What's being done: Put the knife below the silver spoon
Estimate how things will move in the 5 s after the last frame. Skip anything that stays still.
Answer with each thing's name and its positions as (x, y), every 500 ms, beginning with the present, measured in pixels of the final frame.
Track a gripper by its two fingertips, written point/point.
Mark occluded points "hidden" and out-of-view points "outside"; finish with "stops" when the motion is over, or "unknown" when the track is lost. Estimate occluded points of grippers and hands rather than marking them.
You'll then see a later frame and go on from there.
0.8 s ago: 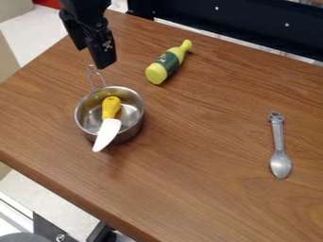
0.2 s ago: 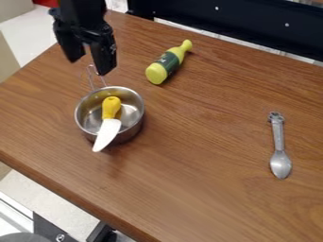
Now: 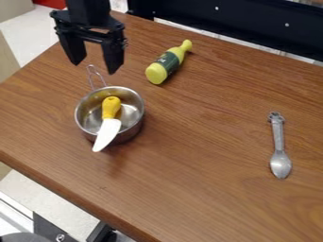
toy knife with yellow handle: (108, 123) (108, 123) (108, 123) (108, 123) (108, 123) (108, 123) (107, 122) (107, 122) (101, 100) (95, 74) (120, 95)
black robot gripper: (77, 64)/(113, 73) (76, 70)/(115, 70) (77, 79)/(117, 75) (79, 100)/(120, 95) (86, 117)/(128, 112) (90, 119)/(125, 115) (95, 120)/(123, 117) (99, 122)/(120, 119) (94, 102)/(116, 100) (90, 77)/(114, 76) (121, 91)/(140, 98)

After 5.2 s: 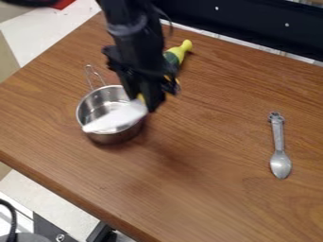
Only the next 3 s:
toy knife with yellow handle: (132, 108) (167, 135) (194, 160) (212, 186) (218, 194) stops
black robot gripper: (135, 100)/(153, 111) (175, 133)/(185, 145) (204, 159)/(206, 174) (222, 187)/(222, 203) (230, 194)/(230, 210) (222, 172)/(227, 202) (211, 122)/(233, 153)

